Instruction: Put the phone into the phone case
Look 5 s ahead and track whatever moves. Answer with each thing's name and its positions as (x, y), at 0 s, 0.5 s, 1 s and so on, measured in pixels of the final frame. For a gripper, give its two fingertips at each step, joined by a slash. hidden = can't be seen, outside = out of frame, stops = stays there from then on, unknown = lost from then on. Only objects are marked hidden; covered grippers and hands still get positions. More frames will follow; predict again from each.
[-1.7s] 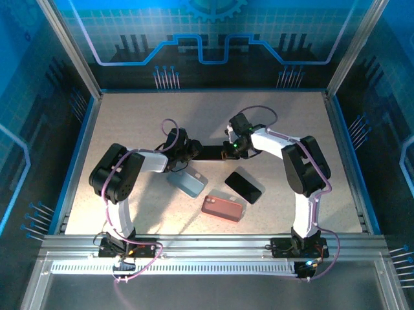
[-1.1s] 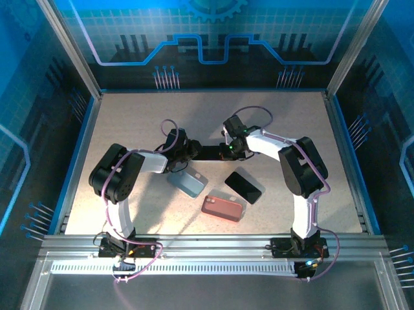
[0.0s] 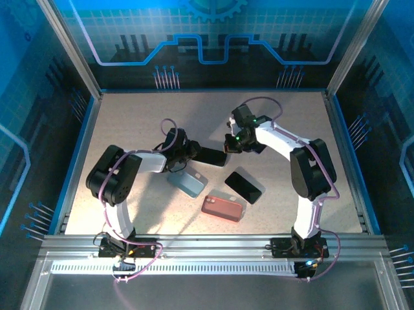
black phone in its case: (210, 156) (209, 156) (209, 156) (209, 156) (209, 156) (208, 153) (205, 148) (204, 147) (202, 145) (200, 139) (198, 132)
robot's left gripper: (195, 150)/(199, 148) (195, 151)/(198, 149) (195, 153)/(198, 150) (195, 153)/(198, 150) (195, 152)/(198, 149) (196, 146)/(199, 143) (200, 132)/(203, 129) (200, 130)/(203, 128) (188, 131)/(191, 128) (182, 141)/(186, 138) (181, 146)/(184, 143)
robot's right gripper: (226, 152)/(227, 152) (228, 155)/(228, 155) (228, 155)/(228, 155) (227, 158)/(228, 158) (227, 160)/(227, 160) (226, 159)/(227, 159) (218, 160)/(219, 160) (208, 166)/(208, 166) (203, 167)/(203, 167) (201, 155)/(201, 155) (196, 149)/(196, 149)

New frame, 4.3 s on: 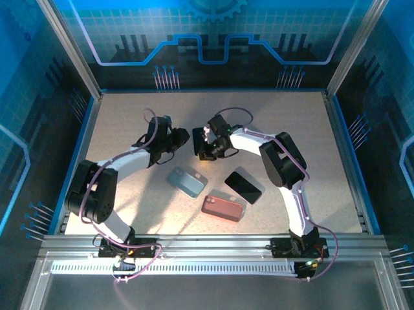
black phone in its case: (201, 141) (199, 135) (197, 130) stops
black phone with silver edge: (243, 187) (243, 187) (243, 187) (243, 187) (243, 187) (243, 187) (243, 188) (242, 188) (236, 178) (232, 170) (231, 170)
robot's left gripper: (184, 138)/(187, 135) (181, 146)/(185, 143) (180, 146)/(183, 143) (177, 149)/(181, 146) (178, 165)/(183, 162) (182, 175)/(187, 173) (186, 177)/(190, 175) stops
robot's right gripper: (200, 160)/(201, 160) (197, 151)/(198, 151) (194, 147)/(195, 147) (201, 149)/(203, 149) (226, 166)/(239, 163) (236, 186)/(254, 179) (236, 192)/(254, 184) (236, 194)/(252, 185) (226, 177)/(241, 172) (221, 172)/(240, 170) (221, 168)/(239, 161)

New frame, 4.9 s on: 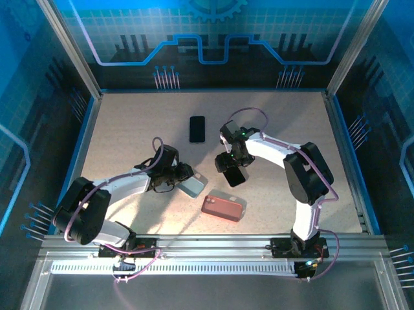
black phone with silver edge: (231, 170) (231, 170) (232, 170) (231, 170) (227, 169) (223, 168) (221, 168) (221, 168) (213, 159) (206, 149) (205, 142)
robot's left gripper: (188, 176)/(192, 174) (187, 176)/(192, 173) (187, 174)/(194, 170) (193, 164)/(200, 159) (201, 161)/(207, 156) (206, 160)/(211, 156) (208, 158)/(211, 156) (211, 156)/(212, 155) (206, 152)/(207, 152) (192, 139)/(193, 138) (192, 134)/(193, 133)
robot's right gripper: (222, 168)/(240, 162) (221, 172)/(239, 164) (224, 172)/(237, 165) (221, 173)/(234, 167) (216, 172)/(228, 166) (213, 170)/(226, 164) (212, 168)/(224, 162) (212, 167)/(225, 162) (219, 162)/(234, 161) (224, 153)/(234, 158) (220, 145)/(226, 150)

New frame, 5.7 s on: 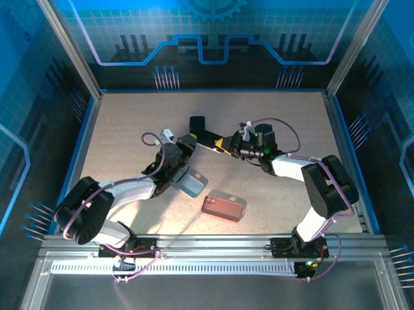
black phone with silver edge: (208, 139) (207, 141) (207, 142) (210, 142) (216, 146) (224, 152) (236, 150) (239, 153) (230, 160) (216, 162) (212, 165)
light blue phone case: (186, 183) (186, 183) (186, 183) (186, 183) (186, 183) (187, 182) (199, 175) (207, 171) stops
robot's left gripper: (194, 137)/(194, 136) (192, 144)/(196, 140) (190, 147)/(195, 142) (183, 150)/(190, 145) (186, 174)/(190, 172) (195, 187)/(199, 186) (210, 176)/(213, 174) (222, 174)/(226, 172) (198, 159)/(202, 156) (185, 166)/(189, 163) (186, 167)/(190, 165)
robot's right gripper: (218, 144)/(220, 146) (219, 143)/(220, 144) (220, 142)/(221, 143) (221, 144)/(221, 144) (230, 145)/(230, 146) (236, 150)/(237, 151) (247, 151)/(248, 151) (256, 151)/(257, 152) (241, 157)/(242, 158) (226, 160)/(227, 160) (222, 162)/(223, 163)

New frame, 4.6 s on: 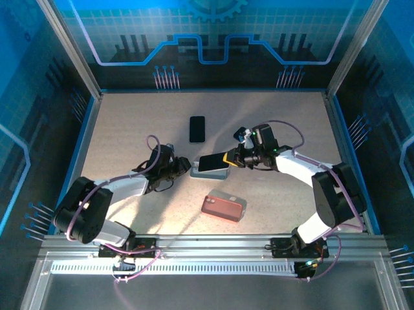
black phone with silver edge: (214, 162) (211, 166) (210, 167) (208, 167) (204, 167) stops
robot's left gripper: (185, 167)/(189, 164) (186, 167)/(190, 164) (186, 167)/(191, 164) (188, 169)/(193, 165) (188, 168)/(192, 165) (188, 168)/(192, 165) (187, 168)/(191, 165) (188, 168)/(192, 164) (187, 166)/(192, 162) (189, 164)/(194, 161) (195, 161)/(200, 158)
robot's right gripper: (225, 159)/(226, 160) (221, 163)/(222, 163) (221, 164)/(222, 165) (219, 164)/(220, 165) (215, 164)/(216, 165) (216, 164)/(217, 164) (214, 164)/(217, 165) (210, 165)/(221, 169) (209, 164)/(224, 167) (215, 169)/(224, 170) (223, 174)/(223, 174)

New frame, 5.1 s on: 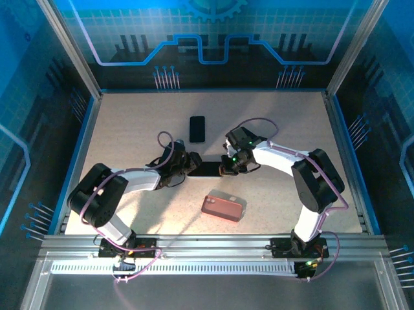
robot's left gripper: (195, 162)/(200, 159) (193, 164)/(198, 161) (191, 166)/(194, 164) stops

